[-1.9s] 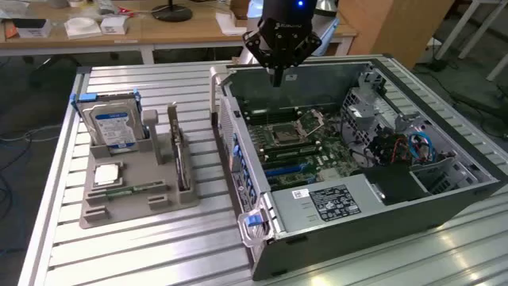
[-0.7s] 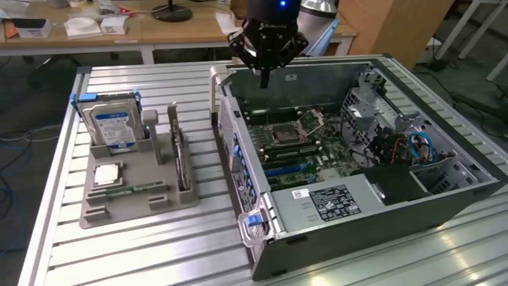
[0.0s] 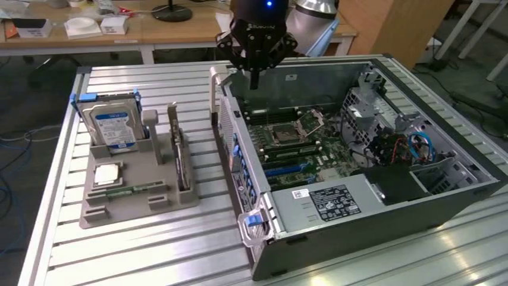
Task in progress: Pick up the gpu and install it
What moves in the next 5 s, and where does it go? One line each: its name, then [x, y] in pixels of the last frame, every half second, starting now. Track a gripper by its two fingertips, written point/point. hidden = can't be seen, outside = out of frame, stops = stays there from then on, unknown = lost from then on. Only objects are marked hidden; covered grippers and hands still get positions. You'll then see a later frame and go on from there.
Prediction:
gripper: [252, 88]/[252, 88] [245, 89]/[245, 89] [237, 90]/[237, 90] [229, 91]/[229, 91] [221, 92]/[221, 92] [214, 93]/[214, 93] [207, 94]/[207, 94] [200, 95]/[200, 95] [192, 96]/[192, 97] [185, 98]/[185, 98] [178, 99]/[177, 99]

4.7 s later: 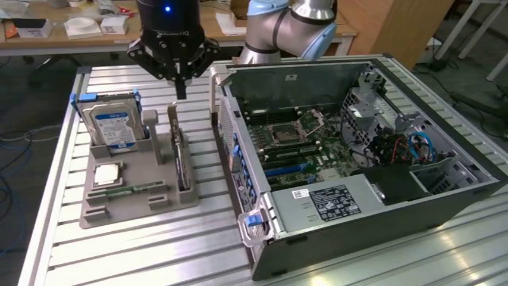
gripper: [183, 98]/[182, 98] [174, 100]/[174, 100] [170, 101]/[170, 101] [170, 101]/[170, 101] [170, 101]/[170, 101] [172, 101]/[167, 101] [179, 100]/[160, 101] [181, 101]/[158, 103] [181, 104]/[158, 107] [181, 108]/[159, 111] [182, 112]/[160, 115]

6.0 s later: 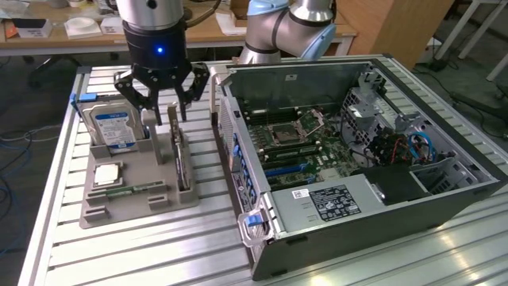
gripper: [183, 120]/[161, 124] [184, 124]/[162, 128] [184, 129]/[163, 133] [185, 134]/[164, 138] [187, 137]/[162, 142] [188, 141]/[163, 145] [189, 144]/[164, 148] [189, 147]/[165, 151] [189, 150]/[166, 155] [190, 153]/[166, 158] [190, 156]/[167, 161]

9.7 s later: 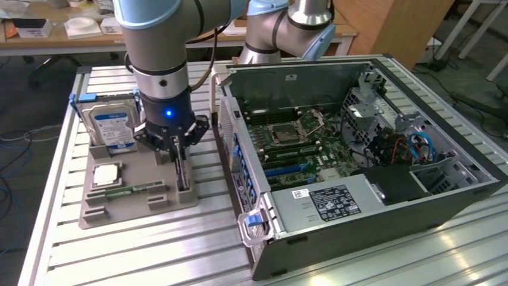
graphics card: [178, 152] [178, 152] [178, 152] [178, 151] [178, 151] [177, 149] [177, 147] [177, 145] [176, 143] [176, 141] [175, 138]
gripper: [183, 158]/[175, 160] [183, 158]/[175, 160] [183, 158]/[175, 160] [183, 158]/[175, 160] [183, 157]/[174, 158] [182, 155]/[174, 157] [182, 153]/[174, 154] [182, 151]/[173, 152] [181, 148]/[173, 150] [181, 146]/[172, 148] [181, 144]/[172, 145]

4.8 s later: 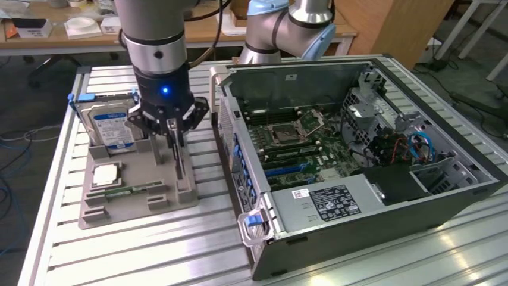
graphics card: [175, 139] [175, 136] [175, 134] [174, 131] [174, 129] [173, 125] [173, 122] [172, 119] [172, 115] [171, 111] [171, 107]
gripper: [181, 145]/[172, 146] [181, 142]/[172, 144] [180, 139]/[171, 141] [180, 136]/[171, 138] [179, 134]/[170, 135] [179, 131]/[170, 132] [178, 128]/[169, 129] [178, 124]/[168, 125] [177, 120]/[168, 122] [177, 116]/[167, 117] [176, 111]/[166, 112]

